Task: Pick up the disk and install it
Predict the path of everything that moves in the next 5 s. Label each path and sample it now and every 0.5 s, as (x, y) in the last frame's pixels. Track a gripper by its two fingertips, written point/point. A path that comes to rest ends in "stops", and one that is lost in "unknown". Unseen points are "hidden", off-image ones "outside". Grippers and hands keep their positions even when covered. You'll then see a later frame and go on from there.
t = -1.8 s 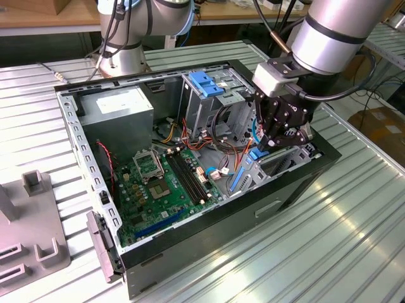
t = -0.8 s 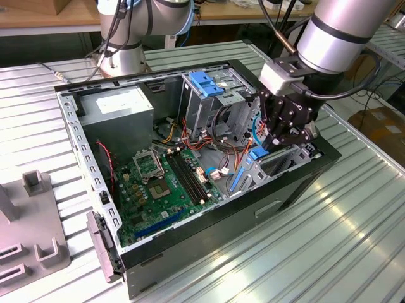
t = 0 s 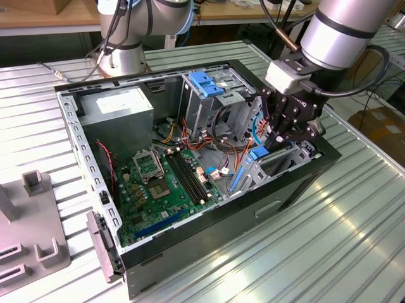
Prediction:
black power cable connector: (270, 144) (274, 141) (278, 138) (282, 136) (283, 135) (285, 134) (286, 132) (288, 131) (290, 129) (291, 127) (293, 125)
gripper: (272, 143)/(272, 143) (278, 138)/(278, 138) (282, 137)/(282, 137) (284, 135)/(284, 135) (287, 134)/(287, 134) (288, 133)/(288, 133) (288, 133)/(288, 133) (291, 129)/(291, 129) stops

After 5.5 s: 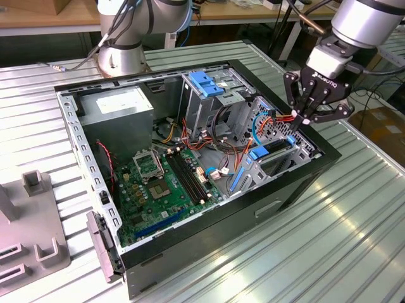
gripper: (296, 125)/(296, 125) (296, 123)/(296, 123) (295, 119)/(295, 119) (295, 116)/(295, 116) (293, 112)/(298, 115) (292, 110)/(301, 115) stops

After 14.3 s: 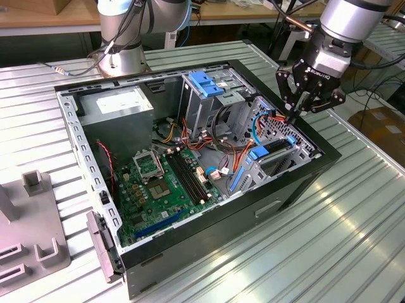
black power cable connector: (289, 121) (288, 121) (288, 121) (288, 121) (287, 121) (285, 122) (282, 123) (281, 124) (280, 126) (280, 128) (279, 131)
gripper: (289, 117)/(292, 118) (289, 117)/(292, 118) (289, 117)/(292, 119) (289, 117)/(292, 119) (289, 117)/(292, 119) (285, 119)/(288, 121) (284, 120)/(287, 122) (283, 122)/(286, 124) (283, 123)/(285, 125) (284, 125)/(286, 127) (281, 127)/(284, 130)

